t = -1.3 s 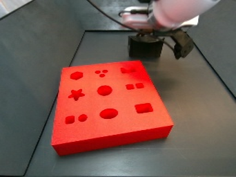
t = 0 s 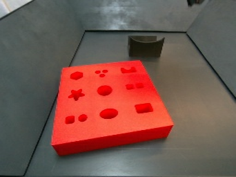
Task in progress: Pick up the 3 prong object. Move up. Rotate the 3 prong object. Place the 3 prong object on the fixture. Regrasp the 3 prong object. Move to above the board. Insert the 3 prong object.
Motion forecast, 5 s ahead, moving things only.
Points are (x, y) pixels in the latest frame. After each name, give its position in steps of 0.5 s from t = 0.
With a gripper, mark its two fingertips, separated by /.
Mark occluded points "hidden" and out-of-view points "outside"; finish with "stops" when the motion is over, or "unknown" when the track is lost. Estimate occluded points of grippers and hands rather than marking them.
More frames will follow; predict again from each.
brown three-prong object: hidden hidden hidden hidden hidden (102, 5) (93, 15) (93, 23) (94, 36) (98, 43) (100, 49)
gripper: outside outside outside outside outside outside (104, 16)/(88, 12) (104, 26)/(91, 21) (104, 40)/(93, 36) (108, 46)/(97, 42) (111, 50)/(100, 46)

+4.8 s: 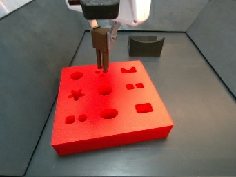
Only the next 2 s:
brown three-prong object: (101, 47) (98, 53) (93, 53) (95, 53) (97, 54)
gripper: (111, 49)/(100, 45) (107, 56)/(97, 51) (102, 55)/(92, 50) (107, 55)/(97, 51) (105, 59)/(95, 54)

